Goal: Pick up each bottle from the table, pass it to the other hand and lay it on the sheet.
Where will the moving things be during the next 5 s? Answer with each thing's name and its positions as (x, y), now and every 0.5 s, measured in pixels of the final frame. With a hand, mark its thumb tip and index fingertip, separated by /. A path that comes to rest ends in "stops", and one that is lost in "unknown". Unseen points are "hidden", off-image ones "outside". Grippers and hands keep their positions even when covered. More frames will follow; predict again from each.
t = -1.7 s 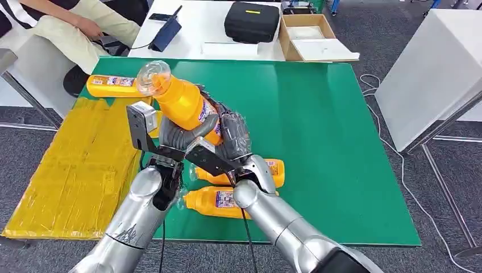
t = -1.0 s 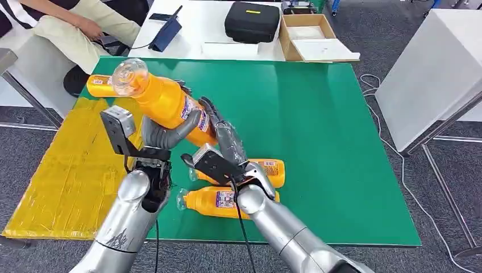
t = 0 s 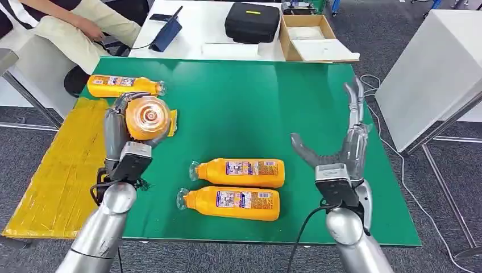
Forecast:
orange juice bottle: (148, 118) (140, 133) (128, 148) (114, 164) (113, 167) (121, 154) (122, 146) (123, 137) (123, 136) (123, 135) (124, 130)
left robot hand: (167, 130)/(149, 94) (150, 149)/(152, 114) (134, 166)/(148, 134) (122, 181)/(135, 151) (120, 186)/(130, 155) (121, 174)/(130, 141) (114, 155)/(122, 119) (107, 135)/(114, 97) (130, 123)/(118, 77) (151, 125)/(128, 76) (170, 134)/(145, 83)
right robot hand: (293, 136)/(346, 84) (302, 129)/(357, 77) (306, 126)/(360, 73) (305, 128)/(356, 76) (306, 131)/(354, 80) (304, 132)/(352, 81) (302, 131)/(349, 81) (300, 131)/(346, 81) (302, 136)/(338, 86) (302, 135)/(324, 86) (300, 135)/(302, 92)
human hand: (101, 33)/(102, 40) (100, 33)/(101, 39) (100, 32)/(101, 39) (100, 32)/(101, 39) (101, 33)/(102, 40) (102, 34)/(103, 41) (102, 33)/(103, 40) (102, 32)/(103, 39) (83, 63)/(76, 74) (90, 100)/(77, 113) (101, 107)/(88, 127)

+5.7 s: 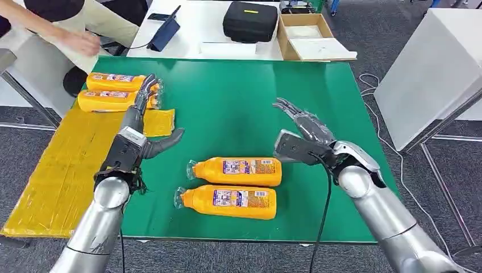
right robot hand: (277, 151)/(273, 104) (271, 156)/(271, 109) (265, 151)/(278, 106) (258, 156)/(267, 114) (252, 162)/(257, 122) (245, 167)/(246, 130) (247, 171)/(250, 134) (250, 174)/(254, 139) (252, 177)/(257, 143) (250, 178)/(253, 144) (248, 179)/(250, 147)
human hand: (99, 41)/(96, 54) (148, 26)/(143, 42) (154, 29)/(144, 43) (154, 30)/(144, 43) (154, 31)/(144, 44) (154, 32)/(145, 44) (152, 34)/(144, 45) (150, 37)/(142, 45) (148, 38)/(142, 45) (150, 37)/(142, 45) (143, 38)/(136, 46)

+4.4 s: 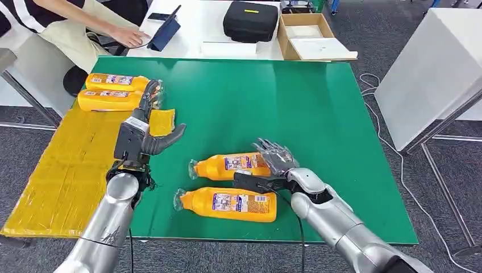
orange juice bottle: (236, 167) (236, 167) (237, 167) (238, 167) (238, 165) (239, 165) (239, 165) (240, 161) (238, 146) (233, 123) (227, 113)
left robot hand: (185, 125)/(159, 84) (185, 126)/(160, 84) (185, 126)/(160, 84) (185, 126)/(160, 84) (185, 127)/(160, 85) (185, 128)/(159, 86) (184, 128)/(157, 88) (183, 131)/(156, 92) (183, 132)/(156, 93) (189, 132)/(162, 93) (199, 127)/(174, 90)
right robot hand: (250, 177)/(254, 144) (249, 179)/(251, 146) (247, 180)/(249, 149) (247, 180)/(249, 150) (247, 179)/(250, 150) (247, 179)/(250, 150) (247, 179)/(252, 153) (247, 174)/(254, 150) (246, 162)/(256, 139) (243, 147)/(256, 121) (239, 141)/(252, 112)
human hand: (150, 36)/(142, 44) (149, 38)/(142, 45) (117, 39)/(112, 47) (100, 36)/(99, 43) (100, 37)/(101, 45) (99, 43)/(98, 56) (100, 50)/(92, 70) stops

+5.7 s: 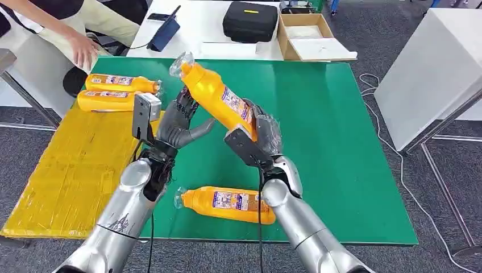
orange juice bottle: (218, 100) (200, 98) (186, 102) (179, 105) (174, 106) (166, 101) (150, 95) (135, 91) (115, 99) (105, 112) (105, 126)
left robot hand: (214, 121)/(192, 87) (213, 112)/(193, 78) (207, 110)/(196, 74) (201, 110)/(192, 79) (196, 109)/(184, 82) (188, 104)/(173, 76) (174, 98)/(157, 73) (159, 97)/(125, 74) (133, 114)/(110, 79) (120, 131)/(115, 92) (119, 143)/(122, 108)
right robot hand: (233, 134)/(246, 100) (218, 136)/(228, 100) (204, 142)/(213, 105) (198, 145)/(207, 108) (196, 154)/(204, 113) (198, 166)/(209, 115) (210, 163)/(230, 109) (224, 155)/(250, 102) (236, 151)/(266, 99) (241, 149)/(270, 98) (242, 149)/(270, 98)

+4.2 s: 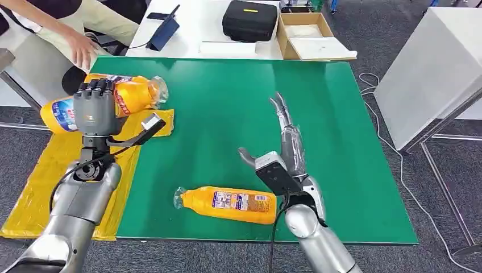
orange juice bottle: (105, 104) (105, 118) (104, 131) (111, 135) (127, 125) (134, 121) (134, 122) (134, 123) (130, 121) (109, 113) (107, 111)
left robot hand: (120, 124)/(111, 81) (119, 136)/(118, 98) (118, 148)/(125, 115) (118, 154)/(129, 123) (119, 153)/(131, 118) (126, 142)/(132, 104) (136, 125)/(135, 83) (142, 108)/(129, 62) (141, 100)/(117, 55) (151, 100)/(117, 60) (154, 100)/(118, 63)
right robot hand: (240, 149)/(270, 99) (241, 149)/(270, 98) (243, 149)/(270, 98) (243, 150)/(268, 98) (242, 152)/(266, 98) (237, 160)/(252, 105) (230, 171)/(232, 114) (226, 182)/(217, 125) (233, 186)/(224, 138) (236, 197)/(225, 155) (230, 208)/(215, 166)
human hand: (99, 48)/(90, 66) (99, 48)/(90, 66) (99, 48)/(90, 66) (99, 48)/(90, 66) (99, 48)/(90, 66) (91, 56)/(84, 72) (79, 70)/(74, 81) (76, 91)/(72, 103) (92, 119)/(89, 131) (80, 92)/(80, 110) (98, 45)/(98, 55)

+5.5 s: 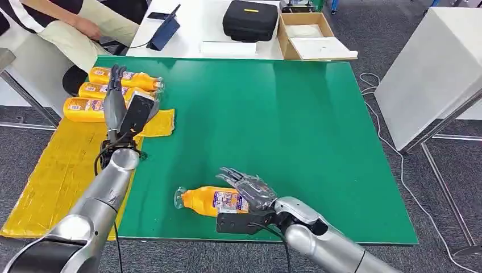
orange juice bottle: (227, 204) (227, 204) (227, 204) (227, 201) (231, 189) (232, 186) (231, 186) (236, 172) (252, 123) (246, 98) (224, 96)
left robot hand: (158, 103)/(124, 68) (159, 102)/(126, 68) (160, 103)/(127, 68) (161, 104)/(128, 70) (163, 107)/(132, 73) (164, 109)/(133, 75) (166, 111)/(134, 76) (172, 113)/(143, 77) (190, 115)/(164, 77) (205, 117)/(185, 76) (214, 118)/(200, 77)
right robot hand: (228, 214)/(217, 176) (231, 216)/(222, 179) (235, 217)/(229, 181) (238, 217)/(234, 180) (241, 211)/(239, 177) (241, 209)/(239, 175) (240, 206)/(239, 176) (241, 196)/(247, 164) (251, 162)/(268, 126) (244, 142)/(265, 103) (227, 139)/(246, 99)
human hand: (99, 33)/(99, 40) (98, 32)/(98, 39) (98, 32)/(98, 38) (101, 40)/(102, 49) (99, 46)/(94, 64) (99, 49)/(92, 69) (99, 50)/(93, 69) (99, 49)/(92, 69) stops

